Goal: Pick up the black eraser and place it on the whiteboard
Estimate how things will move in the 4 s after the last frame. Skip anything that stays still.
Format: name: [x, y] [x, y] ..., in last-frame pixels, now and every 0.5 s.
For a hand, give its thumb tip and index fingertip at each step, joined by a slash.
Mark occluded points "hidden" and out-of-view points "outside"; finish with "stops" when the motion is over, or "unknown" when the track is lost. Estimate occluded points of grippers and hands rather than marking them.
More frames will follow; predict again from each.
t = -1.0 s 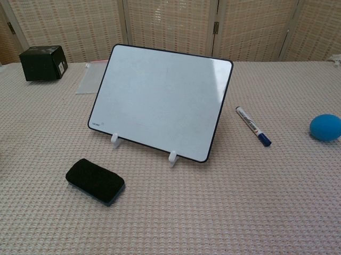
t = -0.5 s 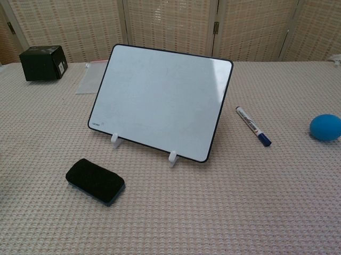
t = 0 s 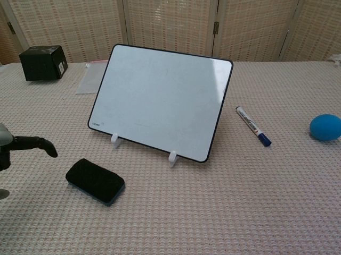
black eraser: [95, 182] [95, 182] [95, 182] [96, 180] [105, 161] [140, 108] [168, 101] [171, 108] [173, 110]
five-fingered robot hand: [8, 193]/[55, 156] [53, 190]/[96, 154] [66, 194]/[105, 161] [74, 192]/[106, 166] [90, 169]/[112, 146] [127, 121]/[142, 93] [154, 110]/[168, 85] [158, 117]/[173, 91] [160, 122]/[182, 83]

